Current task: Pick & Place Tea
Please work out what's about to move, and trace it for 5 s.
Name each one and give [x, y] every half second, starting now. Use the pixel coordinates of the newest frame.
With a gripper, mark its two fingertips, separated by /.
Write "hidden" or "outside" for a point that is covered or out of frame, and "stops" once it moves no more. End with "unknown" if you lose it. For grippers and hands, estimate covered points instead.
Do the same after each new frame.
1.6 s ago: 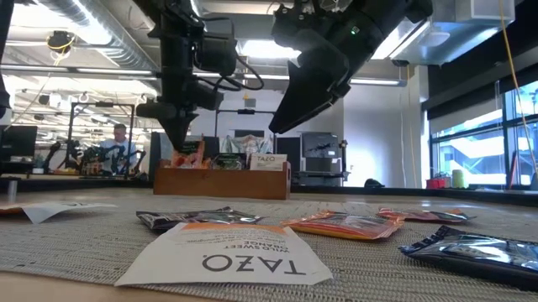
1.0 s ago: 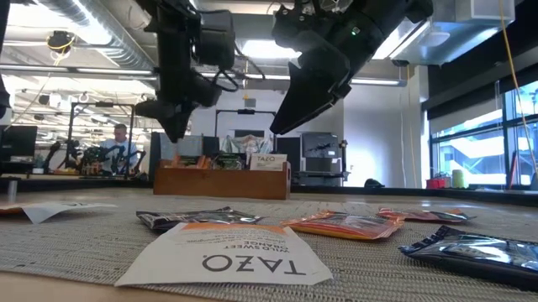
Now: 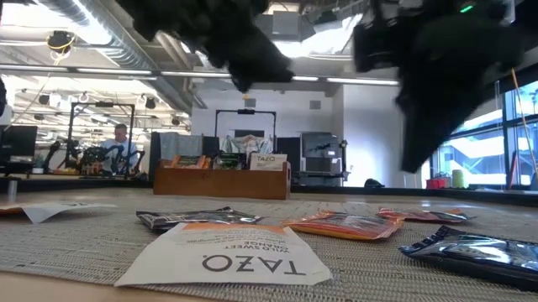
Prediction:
red-orange peach tea packet: [425, 216] [425, 216] [425, 216] [425, 216] [428, 214] [450, 204] [446, 199] [441, 194] [429, 161] [415, 121] [324, 76]
woven grey placemat: [269, 237] [269, 237] [269, 237] [269, 237] [273, 237] [291, 237] [291, 237] [291, 237] [282, 238] [271, 239] [269, 239]
white Tazo Wild Sweet Orange packet: [227, 254] [227, 254] [227, 254] [227, 254] [235, 255] [273, 258] [272, 258] [272, 258] [253, 260] [230, 263] [225, 263]
black foil tea packet: [198, 219] [198, 219] [198, 219] [198, 219] [203, 219] [225, 220] [225, 220] [225, 220] [212, 220] [196, 221] [192, 221]
orange foil tea packet: [343, 225] [343, 225] [343, 225] [343, 225] [349, 225] [377, 227] [377, 227] [377, 227] [364, 227] [349, 227] [346, 227]
dark blue foil tea packet: [479, 256] [479, 256] [479, 256] [479, 256] [485, 256] [516, 258] [515, 258] [515, 258] [503, 258] [489, 258] [486, 258]
white Tazo packet with bent corner: [47, 210] [47, 210] [47, 210] [47, 210] [51, 210] [71, 211] [71, 211] [71, 211] [57, 211] [39, 212] [35, 212]
robot's left gripper: [291, 76]/[288, 64] [356, 131]/[356, 124] [397, 158]/[398, 156] [399, 180]/[399, 180] [389, 209]/[389, 209] [402, 231]/[402, 231] [399, 235]/[399, 235] [399, 235]/[399, 235] [397, 223]/[398, 223] [347, 119]/[347, 118] [258, 41]/[253, 27]
robot's right gripper: [407, 174]/[403, 173] [469, 90]/[469, 106] [482, 142]/[498, 158] [463, 154]/[483, 182] [449, 159]/[472, 186] [495, 185]/[530, 212] [449, 200]/[483, 227] [434, 197]/[448, 209] [449, 206]/[450, 207] [458, 155]/[458, 156] [342, 102]/[342, 102]

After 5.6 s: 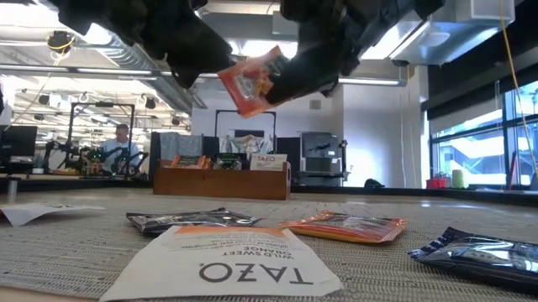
red-orange peach tea packet: [256, 81] [249, 75] [249, 74] [229, 39] [204, 2] hidden hidden hidden [235, 70] [230, 90] [215, 104]
robot's left gripper: [235, 68]/[231, 54] [234, 80]/[231, 70] [232, 76]/[232, 74] [211, 41]/[211, 41] outside outside outside outside [219, 24]/[214, 13] [197, 88]/[190, 70] [193, 96]/[186, 80]
robot's right gripper: [268, 100]/[268, 101] [257, 94]/[257, 95] [256, 91]/[256, 94] [312, 97]/[313, 100] [252, 23]/[257, 37] outside/[236, 1] outside outside [234, 38]/[234, 38] [256, 119]/[256, 119] [230, 126]/[230, 126]

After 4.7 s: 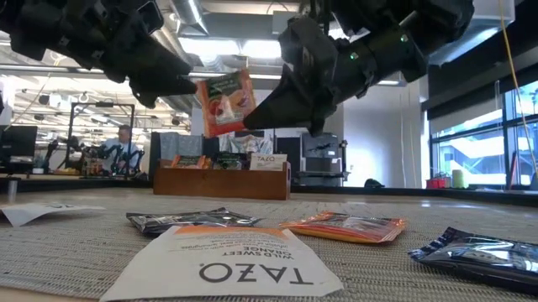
red-orange peach tea packet: [227, 103] [208, 104] [196, 105] [198, 109] [195, 128] [187, 142] [182, 158] [178, 169] stops
robot's left gripper: [196, 89]/[190, 72] [193, 95]/[186, 80] [184, 92]/[183, 90] [184, 93]/[184, 93] [188, 115]/[188, 115] [179, 130]/[179, 130] [185, 146]/[185, 146] [176, 159]/[176, 159] [176, 159]/[176, 159] [181, 134]/[181, 134] [182, 134]/[181, 132]
robot's right gripper: [245, 125]/[246, 126] [214, 123]/[214, 123] [214, 129]/[215, 129] [217, 128]/[220, 135] [259, 135]/[262, 143] [261, 138]/[264, 145] [261, 138]/[264, 145] [261, 138]/[264, 146] [261, 139]/[265, 146] [272, 150]/[275, 157] [273, 151]/[276, 157]

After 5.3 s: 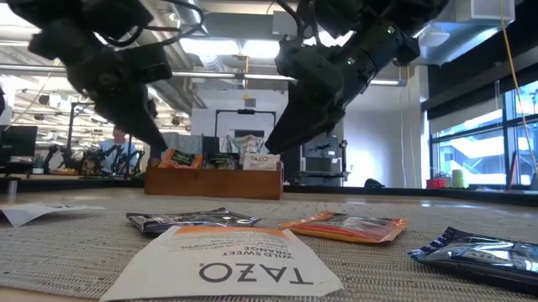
red-orange peach tea packet: [177, 170] [177, 170] [177, 170] [177, 170] [177, 170] [177, 170] [177, 170] [177, 170] [182, 169] [192, 166] [210, 163]
wooden tea box: [214, 181] [214, 181] [214, 181] [214, 181] [214, 181] [214, 181] [214, 181] [214, 181] [219, 181] [231, 182] [253, 183]
woven grey placemat: [269, 239] [269, 239] [277, 243] [286, 248] [271, 249] stops
white Tazo Wild Sweet Orange packet: [225, 263] [225, 263] [293, 266] [392, 268] [330, 271] stops
black foil tea packet: [192, 221] [192, 221] [210, 224] [233, 228] [202, 228] stops
orange foil tea packet: [346, 227] [346, 227] [366, 227] [394, 226] [367, 226] stops
dark blue foil tea packet: [486, 258] [486, 258] [504, 252] [526, 243] [511, 246] stops
white Tazo packet with bent corner: [35, 212] [35, 212] [34, 217] [30, 225] [13, 221] stops
dark tea packet with green label: [220, 173] [220, 173] [220, 173] [220, 173] [220, 173] [220, 173] [220, 173] [220, 173] [224, 173] [235, 174] [255, 174]
robot's left gripper: [166, 149]/[164, 147] [146, 185]/[144, 184] [121, 216]/[119, 215] [105, 219]/[103, 218] [108, 200]/[106, 199] [134, 143]/[132, 140] [135, 139]/[133, 136] [134, 142]/[131, 139] [129, 147]/[127, 144] [128, 150]/[125, 147] [125, 151]/[123, 147]
robot's right gripper: [266, 148]/[271, 153] [310, 198]/[314, 200] [319, 207]/[322, 207] [318, 207]/[321, 208] [295, 184]/[297, 186] [250, 126]/[254, 126] [251, 137]/[254, 137] [250, 149]/[253, 149] [234, 177]/[238, 175] [260, 188]/[260, 188] [305, 194]/[305, 194]

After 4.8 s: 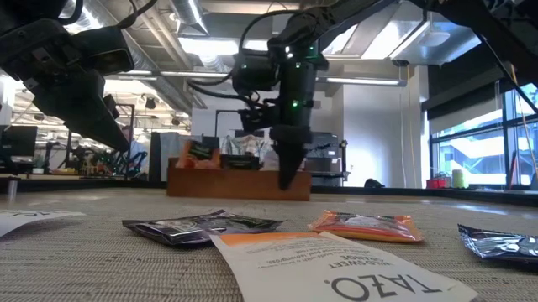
red-orange peach tea packet: [198, 164] [217, 163] [220, 163] [222, 164] [222, 164] [222, 164] [220, 167] [219, 169] [219, 168] [220, 168] [224, 164]
wooden tea box: [239, 182] [261, 183] [265, 183] stops
dark tea packet with green label: [241, 174] [264, 174] [268, 174] stops
robot's left gripper: [128, 150]/[125, 147] [123, 151]/[121, 148] [123, 151]/[121, 148] [152, 136]/[150, 133] [213, 103]/[212, 101] [231, 136]/[230, 136] [225, 145]/[224, 145] [225, 145]/[224, 146] [222, 146]/[221, 147] [222, 146]/[222, 146] [224, 143]/[224, 143]
robot's right gripper: [284, 192]/[284, 192] [318, 195]/[317, 194] [314, 189]/[313, 187] [301, 106]/[301, 108] [323, 82]/[320, 89] [326, 101]/[324, 106] stops

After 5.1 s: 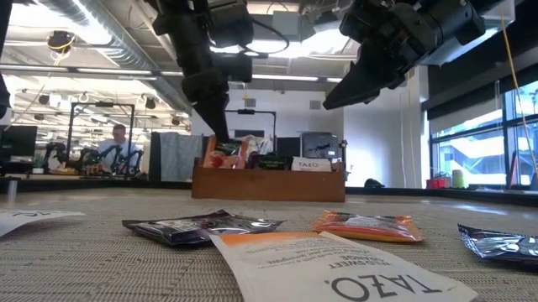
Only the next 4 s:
robot's left gripper: [226, 141]/[226, 141] [222, 150]/[222, 150] [222, 150]/[222, 150] [223, 125]/[225, 126] [214, 61]/[215, 56] [201, 59]/[199, 53] [199, 63]/[198, 57] [193, 54]/[187, 44] [249, 79]/[241, 70]
robot's right gripper: [327, 102]/[324, 107] [329, 105]/[326, 110] [329, 105]/[326, 110] [330, 106]/[327, 111] [291, 111]/[291, 114] [264, 163]/[266, 162] [269, 145]/[273, 141] [300, 141]/[299, 144] [358, 157]/[356, 165]

